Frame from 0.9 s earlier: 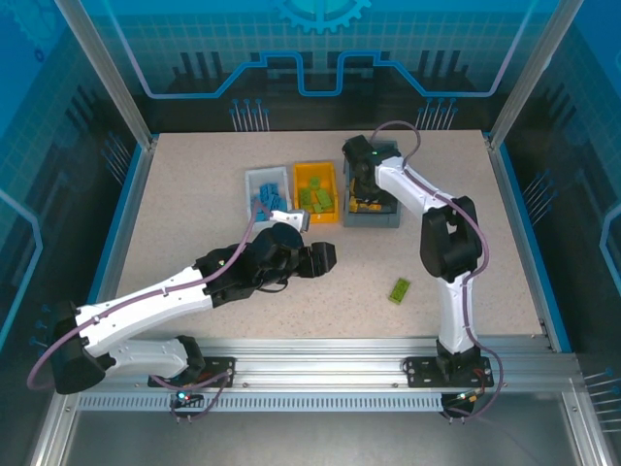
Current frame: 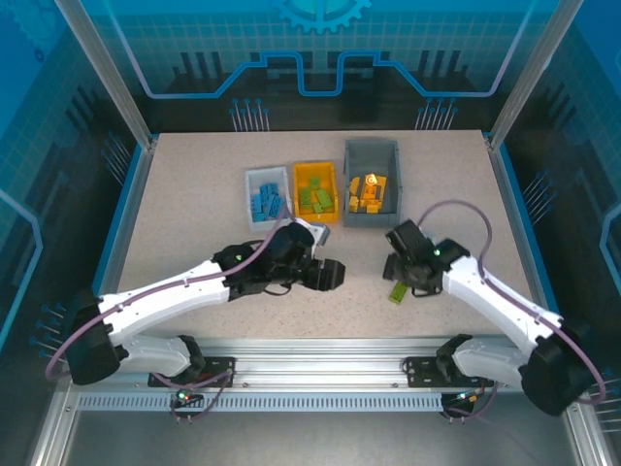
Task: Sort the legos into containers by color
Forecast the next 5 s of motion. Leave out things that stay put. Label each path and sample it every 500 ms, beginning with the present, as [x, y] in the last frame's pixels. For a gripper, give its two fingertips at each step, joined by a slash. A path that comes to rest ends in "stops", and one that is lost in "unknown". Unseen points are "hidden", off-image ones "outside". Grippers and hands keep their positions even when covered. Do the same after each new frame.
green lego brick: [399, 290] [371, 260] [344, 229] [316, 198] hidden hidden [316, 196] stops
green lego brick: hidden hidden hidden [268, 249] hidden hidden [268, 249] [268, 250] [271, 252] [275, 255] [294, 234]
robot's left gripper: [318, 266]/[342, 273] [339, 283]/[359, 293] [314, 266]/[337, 272] [265, 226]/[289, 221] [264, 232]/[288, 227] [255, 245]/[282, 243] [263, 237]/[287, 246] [261, 243]/[284, 253] [265, 258]/[284, 263] [269, 257]/[277, 259] [292, 228]/[300, 229]
robot's right gripper: [393, 270]/[420, 278] [387, 291]/[407, 300] [370, 265]/[378, 266] [313, 194]/[321, 195] [306, 193]/[324, 193] [301, 192]/[321, 190] [325, 253]/[346, 249] [329, 255]/[350, 251] [330, 255]/[351, 252] [335, 259]/[356, 256] [343, 241]/[363, 239]

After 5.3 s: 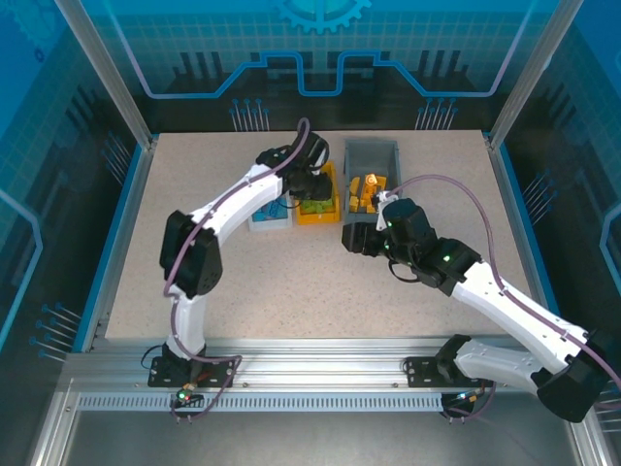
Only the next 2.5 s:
robot's left gripper: [317, 194]/[325, 194] [314, 196]/[327, 194] [300, 191]/[329, 185] [191, 229]/[225, 217] [188, 237]/[222, 232] [193, 221]/[226, 216]
robot's right gripper: [346, 230]/[366, 229] [346, 229]/[366, 229] [350, 229]/[382, 229] [433, 225]/[470, 235] [411, 226]/[445, 227] [408, 217]/[442, 217]

